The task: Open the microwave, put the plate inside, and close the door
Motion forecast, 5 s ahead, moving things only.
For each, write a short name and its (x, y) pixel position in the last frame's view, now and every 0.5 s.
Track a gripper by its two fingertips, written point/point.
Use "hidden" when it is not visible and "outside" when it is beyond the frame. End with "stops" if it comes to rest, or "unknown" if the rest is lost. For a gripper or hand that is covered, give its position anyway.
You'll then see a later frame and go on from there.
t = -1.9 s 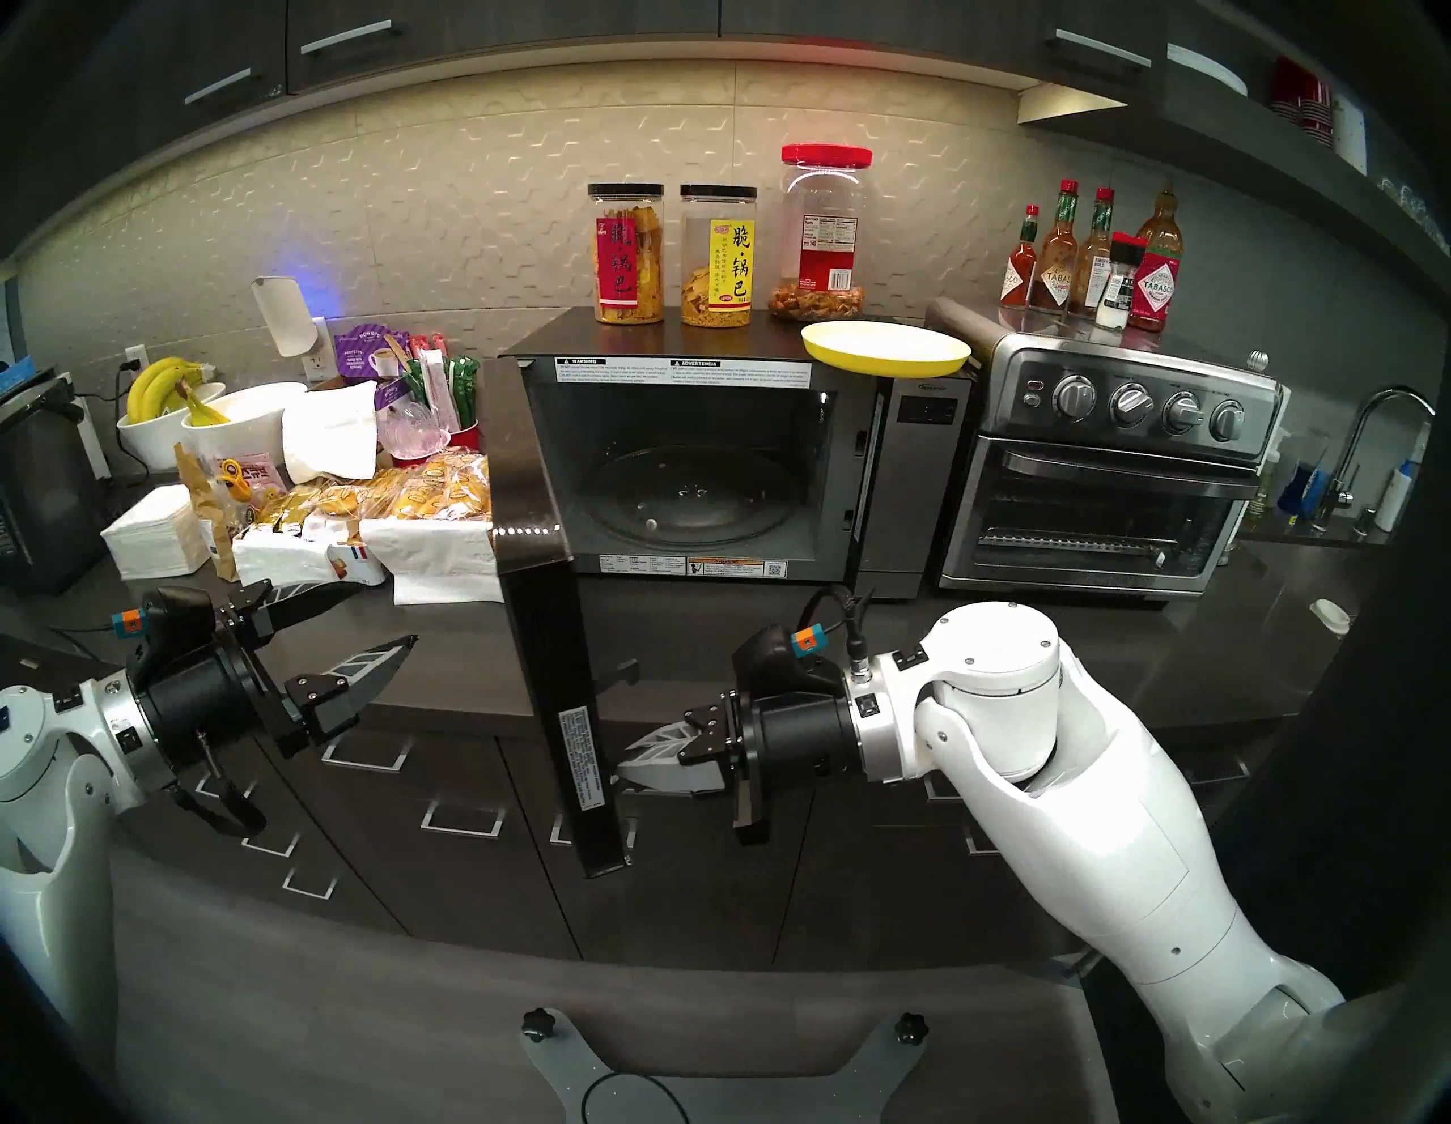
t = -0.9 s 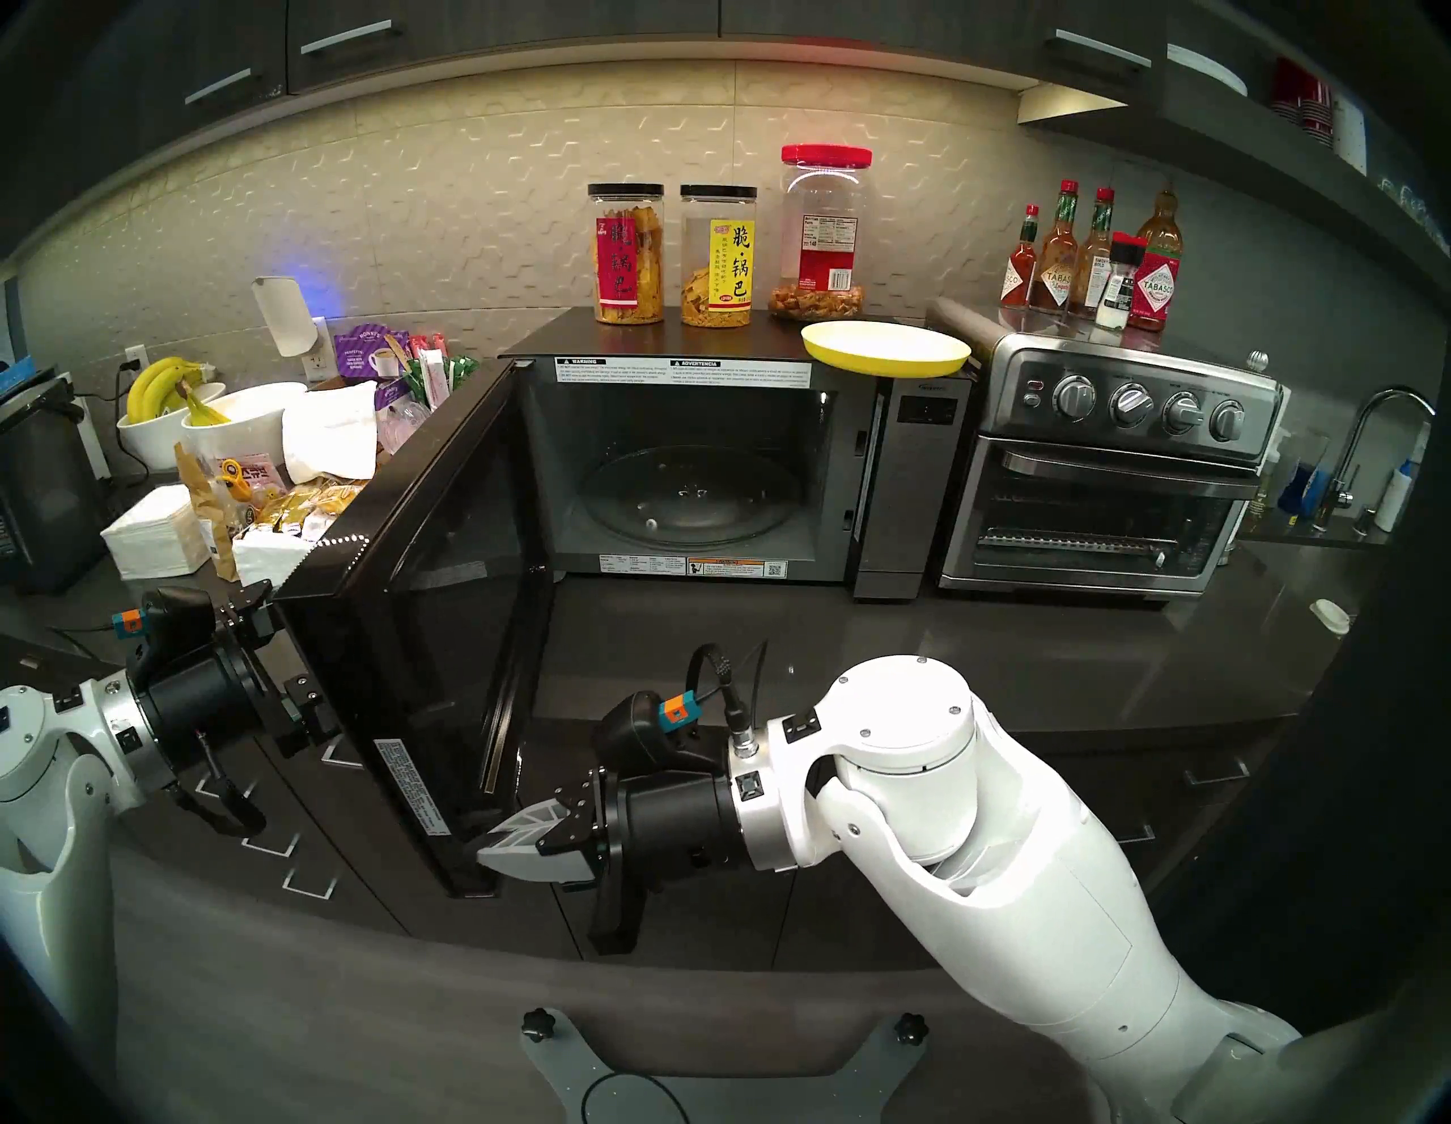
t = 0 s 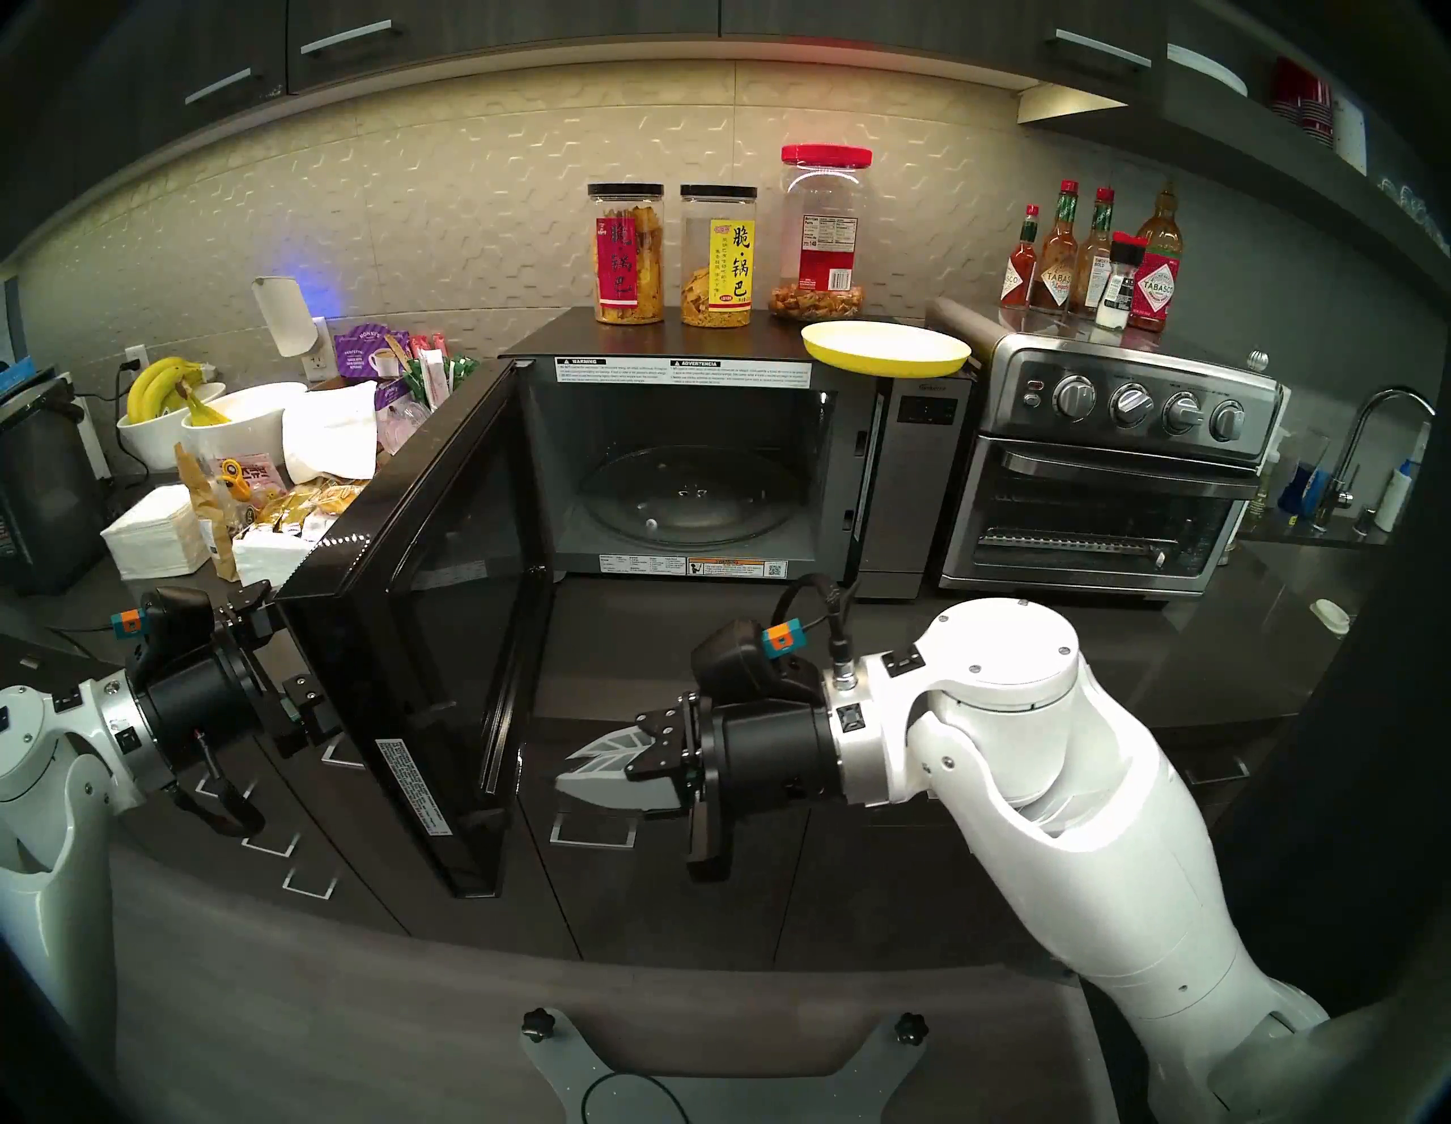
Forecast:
right gripper: (551, 775)/(553, 784) (701, 689)/(705, 696) (840, 603)/(847, 643) (951, 532)/(960, 598) (940, 514)/(948, 581) (919, 473)/(911, 533) (924, 406)/(911, 454) (925, 363)/(907, 401) (916, 338)/(886, 369) (910, 318)/(877, 347) (906, 304)/(871, 330)

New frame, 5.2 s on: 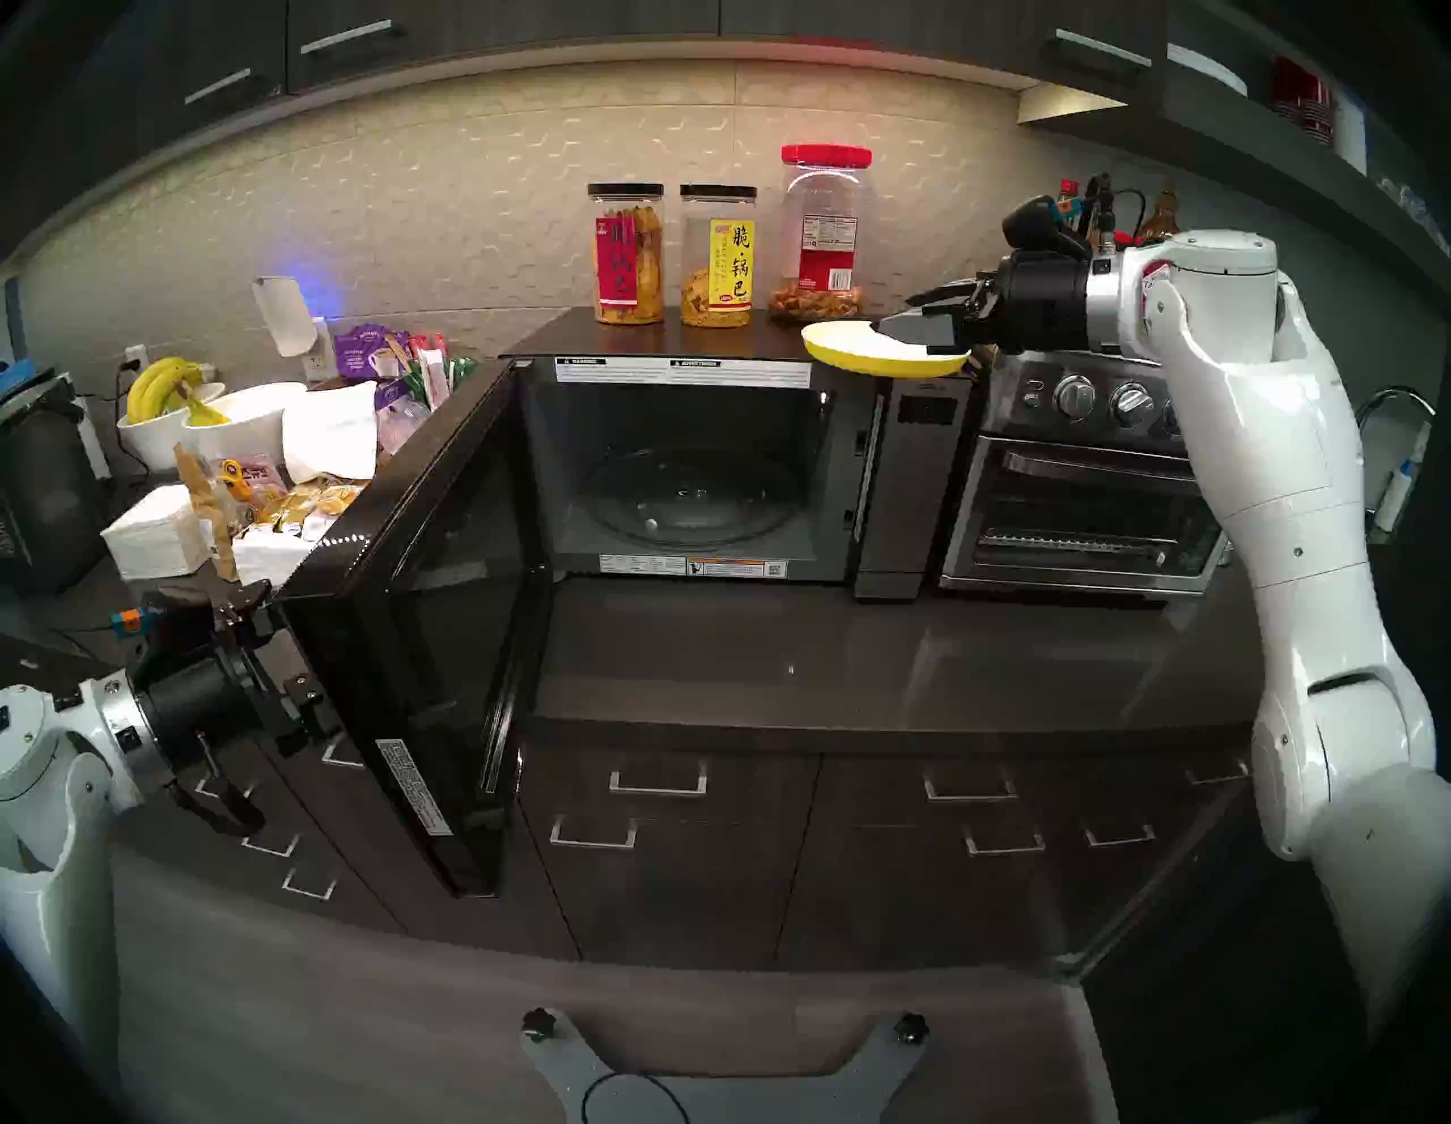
right gripper: (905, 301)/(871, 326) (905, 301)/(873, 328) (906, 304)/(879, 335) (904, 310)/(882, 344) (899, 318)/(880, 353) (890, 333)/(874, 368) (880, 332)/(864, 370) (874, 331)/(856, 369) (873, 338)/(858, 373) stops

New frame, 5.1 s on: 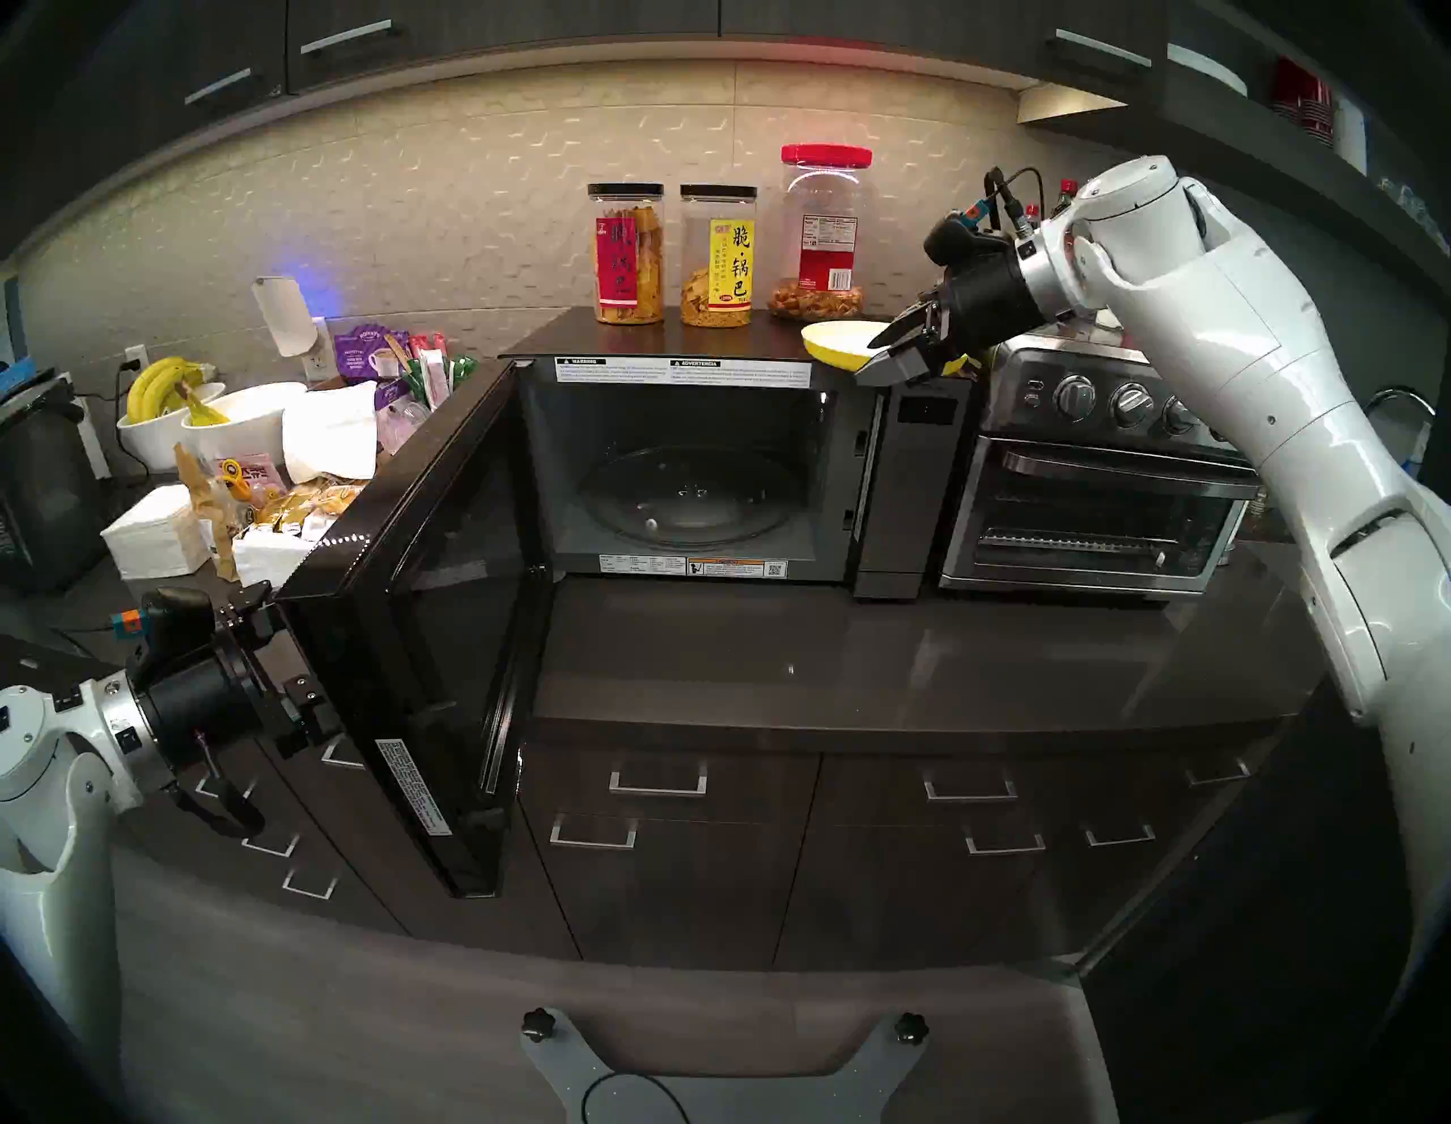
yellow plate: (886, 347) (886, 347) (886, 347) (882, 347) (883, 347) (878, 349) (886, 346) (896, 343) (898, 357) (892, 378) (882, 401)
right gripper: (866, 347)/(852, 378) (864, 350)/(854, 378) (866, 354)/(855, 378) (864, 358)/(855, 373) (863, 355)/(854, 371) (862, 352)/(853, 368) (866, 345)/(858, 358) (872, 337)/(865, 347) (877, 358)/(871, 367) (886, 385)/(881, 397) (898, 410)/(893, 428)

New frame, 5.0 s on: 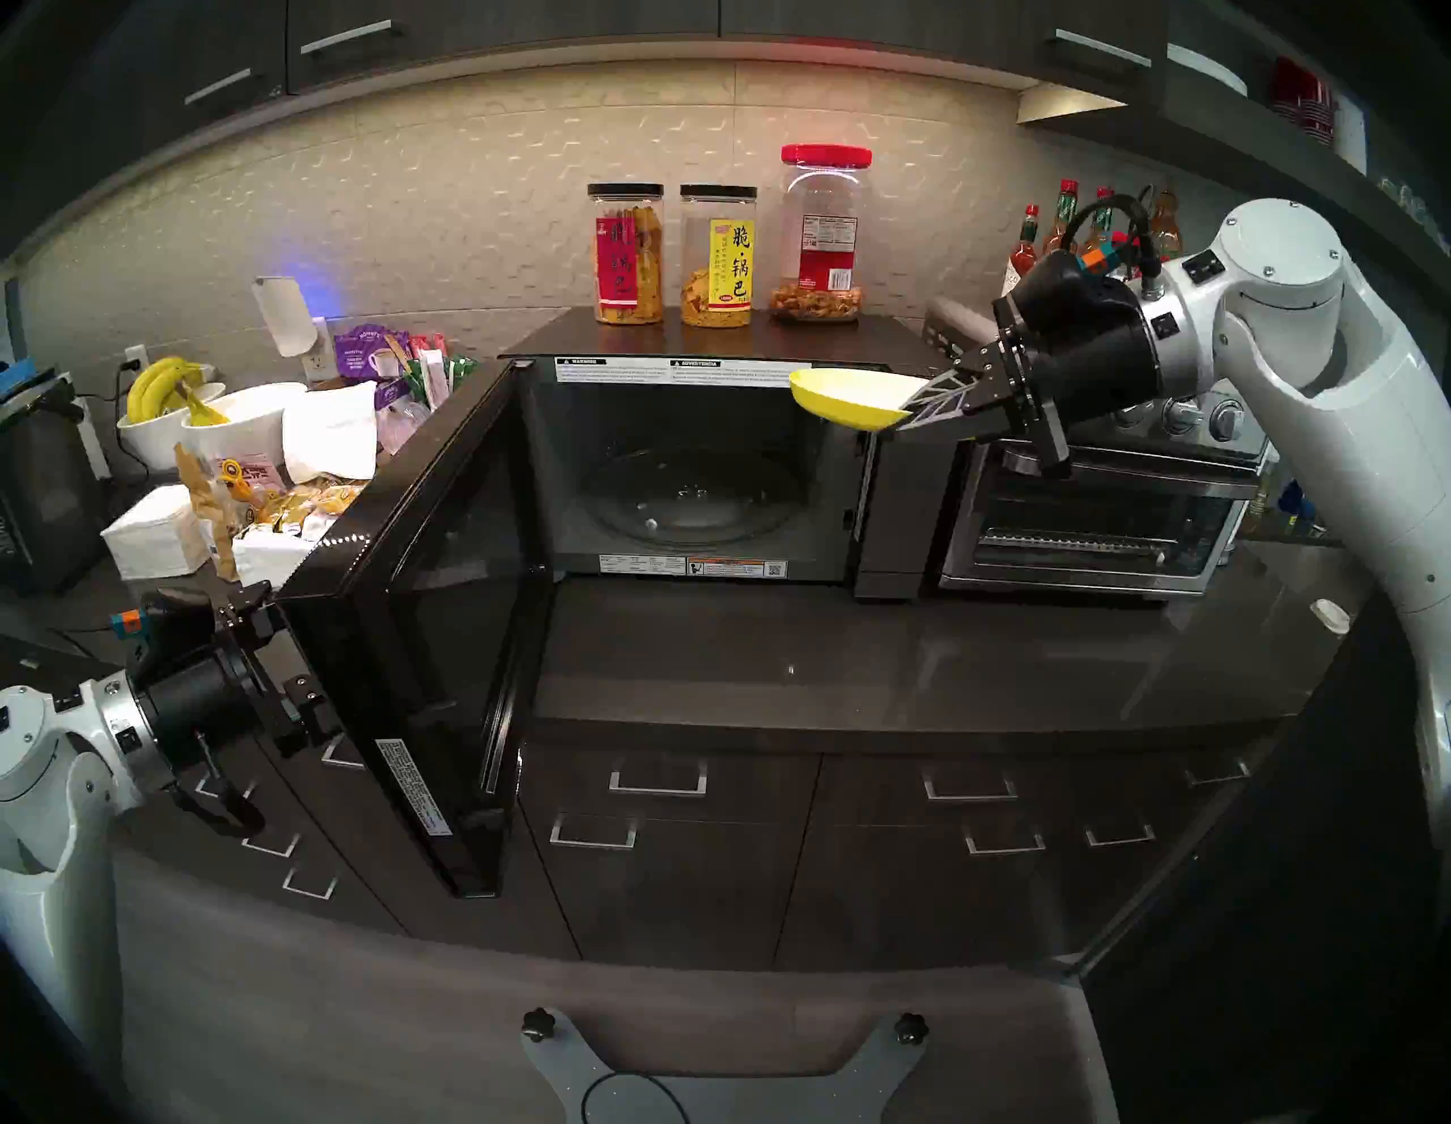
yellow plate: (882, 401) (860, 424) (838, 446) (813, 470) (778, 494) (758, 499) (737, 510) (715, 516) (705, 511) (700, 515) (696, 521)
right gripper: (898, 410)/(893, 428) (874, 440)/(867, 458) (849, 470)/(841, 488) (820, 500)/(811, 518) (777, 526)/(768, 542) (750, 531)/(743, 546) (724, 544)/(717, 557) (698, 549)/(692, 565) (687, 543)/(682, 557) (678, 547)/(674, 559) (671, 552)/(667, 563)

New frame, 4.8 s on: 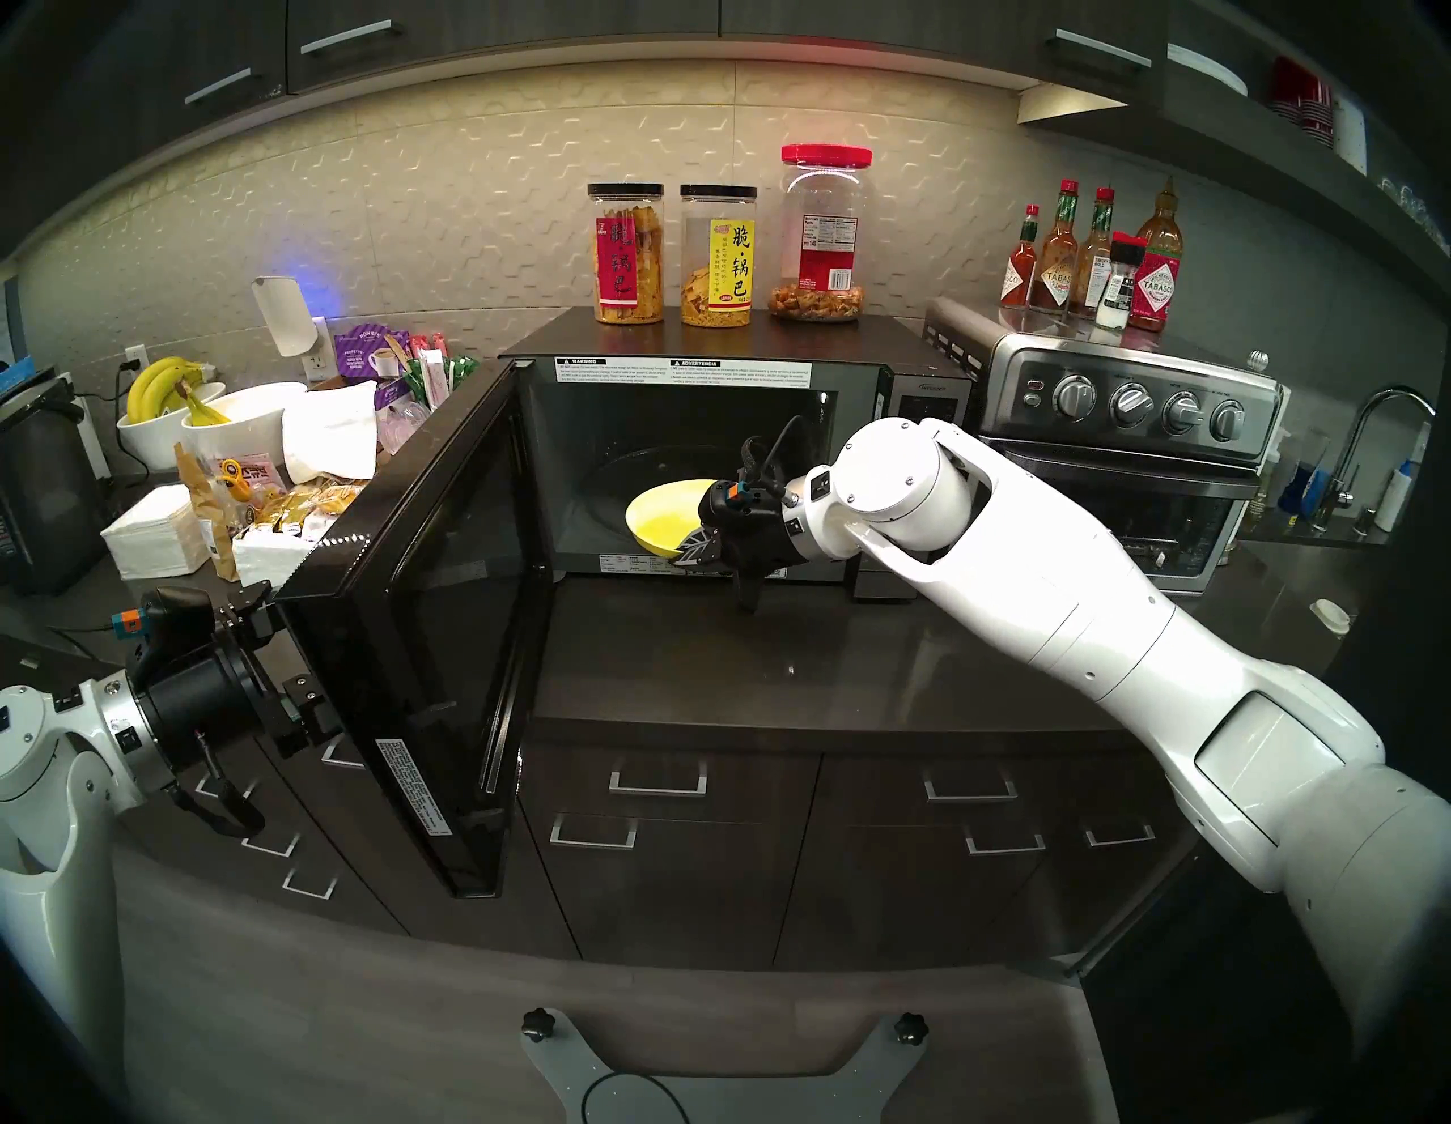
right gripper: (673, 551)/(669, 562) (667, 553)/(664, 564) (655, 553)/(651, 564) (652, 551)/(648, 563) (651, 551)/(646, 562) (651, 549)/(646, 561) (654, 547)/(650, 558) (653, 543)/(649, 554) (653, 536)/(648, 547) (653, 528)/(648, 539) (655, 520)/(650, 532)

